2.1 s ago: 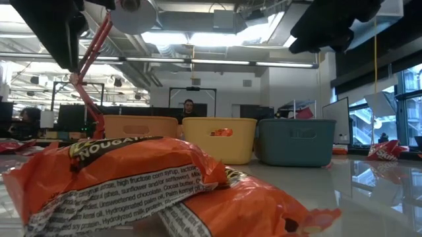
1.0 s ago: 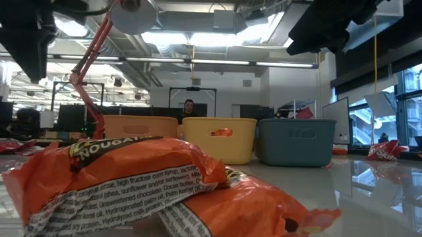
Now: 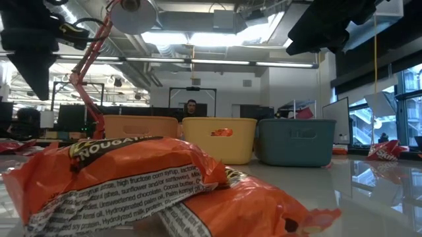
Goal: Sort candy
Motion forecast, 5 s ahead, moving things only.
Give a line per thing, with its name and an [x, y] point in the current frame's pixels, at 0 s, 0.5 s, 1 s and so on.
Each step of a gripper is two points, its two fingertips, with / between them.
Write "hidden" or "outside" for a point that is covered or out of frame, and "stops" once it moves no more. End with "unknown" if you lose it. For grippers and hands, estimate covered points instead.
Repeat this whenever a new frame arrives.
robot's left gripper: [46, 99]/[46, 100] [46, 102]/[47, 102] [43, 102]/[44, 103] [37, 110]/[34, 113] [17, 106]/[6, 109] [17, 106]/[5, 109] [16, 106]/[7, 110] [6, 106]/outside outside [20, 121]/[20, 127] [14, 139]/[19, 146]

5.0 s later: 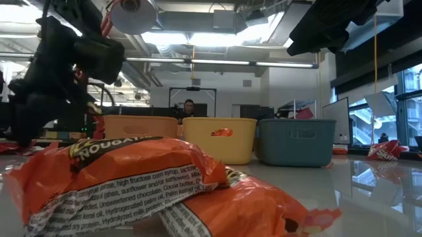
red candy packet: [12, 147] [12, 148] [13, 149] [13, 149] [13, 149] [13, 149] [16, 142] [20, 133] [71, 110] [122, 86] [154, 81]
robot's left gripper: [14, 139]/[19, 146] [3, 152]/[9, 157] [21, 151]/[21, 151] [23, 132]/[23, 132] [36, 132]/[35, 135] [33, 135]/[34, 141] [14, 150]/[15, 157] [25, 140]/[25, 141] [68, 110]/[68, 110] [131, 83]/[131, 83] [161, 78]/[161, 78]

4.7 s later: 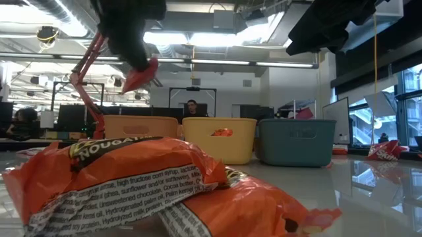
red candy packet: [140, 76] [164, 84] [159, 98] [153, 112] [148, 126] [140, 138] [140, 138] [140, 138] [140, 138] [140, 138] hidden
robot's left gripper: [148, 75]/[148, 75] [171, 84]/[171, 84] [181, 96]/[181, 96] [168, 101]/[168, 101] [157, 124]/[158, 125] [152, 127]/[154, 128] [155, 68]/[157, 65] [83, 72]/[81, 73] [50, 78]/[46, 79] outside outside
robot's right gripper: [289, 41]/[288, 54] [286, 36]/[285, 50] [293, 34]/[290, 50] [293, 35]/[290, 50] [293, 35]/[290, 50] [298, 30]/[294, 47] [297, 27]/[293, 44] [320, 27]/[310, 47] [300, 4]/[298, 6] outside [109, 18]/[144, 95]

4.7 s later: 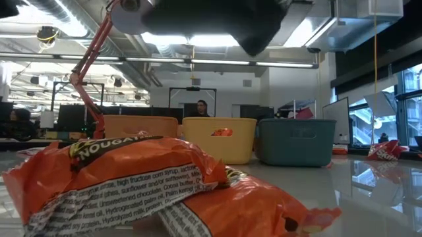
orange Reese's nougat bar: [112, 183] [110, 184] [108, 184] [86, 145] [73, 122] hidden hidden hidden hidden hidden hidden
orange Reese's nougat bar: [234, 205] [235, 207] [236, 209] [230, 205] [227, 202] stops
robot's right gripper: outside/[161, 34] [103, 114]/[144, 143] [132, 206]/[154, 184] [110, 185]/[129, 179] [114, 30]/[128, 52] [200, 94]/[207, 97] [219, 125]/[226, 125] [219, 142]/[226, 140] [210, 129]/[226, 127] [213, 36]/[224, 48] outside/[251, 53]

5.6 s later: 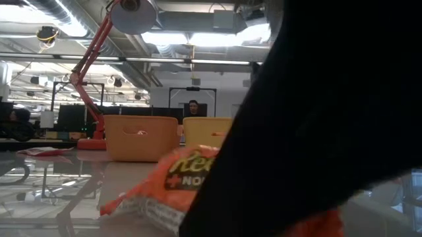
orange Reese's nougat bar: [223, 197] [192, 132] [160, 66] [220, 94] [221, 134] stops
robot's left gripper: outside outside outside outside outside outside outside outside [57, 79]/[55, 79] [99, 78]/[99, 78] [100, 87]/[100, 87]
robot's right gripper: [207, 213]/[222, 187] [194, 189]/[202, 184] [152, 67]/[158, 71] [214, 97]/[216, 96] [220, 130]/[223, 130] [216, 131]/[226, 128] [201, 73]/[214, 74] outside outside [340, 8]/[340, 8] [348, 23]/[348, 23]

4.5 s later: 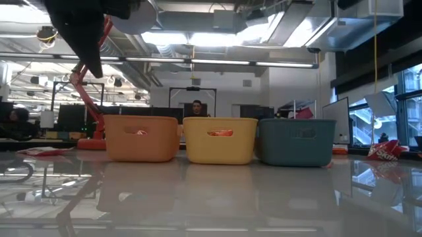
red and white candy packet: [45, 151] [45, 151] [45, 151] [45, 151] [44, 151] [39, 149] [38, 151] [38, 152] [37, 152] [39, 150] [54, 145]
robot's left gripper: [99, 78]/[99, 78] [100, 87]/[100, 87] [62, 123]/[71, 126] [53, 145]/[64, 148] [49, 152]/[59, 155] [50, 154]/[50, 154] [65, 139]/[65, 139] [67, 134]/[67, 134] [67, 134]/[73, 136] [52, 155]/[61, 157] [54, 151]/[54, 151]
robot's right gripper: [340, 8]/[340, 8] [348, 23]/[348, 23] [353, 47]/[353, 47] stops

